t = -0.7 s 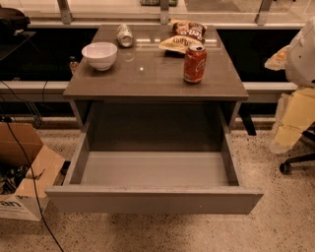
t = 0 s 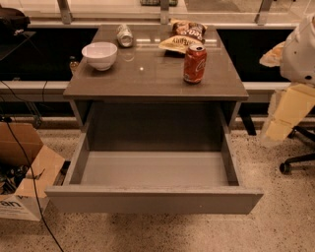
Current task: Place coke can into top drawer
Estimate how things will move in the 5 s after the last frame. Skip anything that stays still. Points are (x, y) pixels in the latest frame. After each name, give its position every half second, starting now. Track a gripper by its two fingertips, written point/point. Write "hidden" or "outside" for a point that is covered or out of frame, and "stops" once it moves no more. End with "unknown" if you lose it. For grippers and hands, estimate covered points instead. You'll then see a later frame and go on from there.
red coke can: (195, 64) (195, 64) (195, 64) (195, 64) (195, 64) (195, 64) (195, 64) (195, 64) (193, 65) (192, 66) (196, 75)
robot gripper with yellow fingers: (266, 143)/(261, 61) (251, 129)/(250, 59) (235, 115)/(240, 57) (221, 105)/(231, 54) (210, 99)/(225, 50) (201, 92)/(219, 46) (193, 83)/(211, 45) (185, 74)/(203, 44) (182, 68)/(196, 47) (183, 66)/(193, 51) (188, 75)/(199, 56)

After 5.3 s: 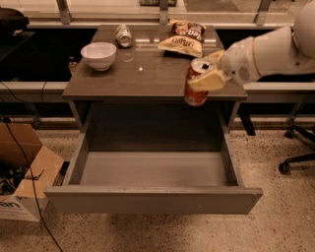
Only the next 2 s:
red coke can: (198, 82) (186, 113) (181, 129) (178, 138) (176, 147)
robot gripper with yellow fingers: (190, 84)/(202, 61) (178, 116)/(189, 95) (172, 132)/(182, 113) (170, 139)/(180, 124) (168, 147)/(178, 134)

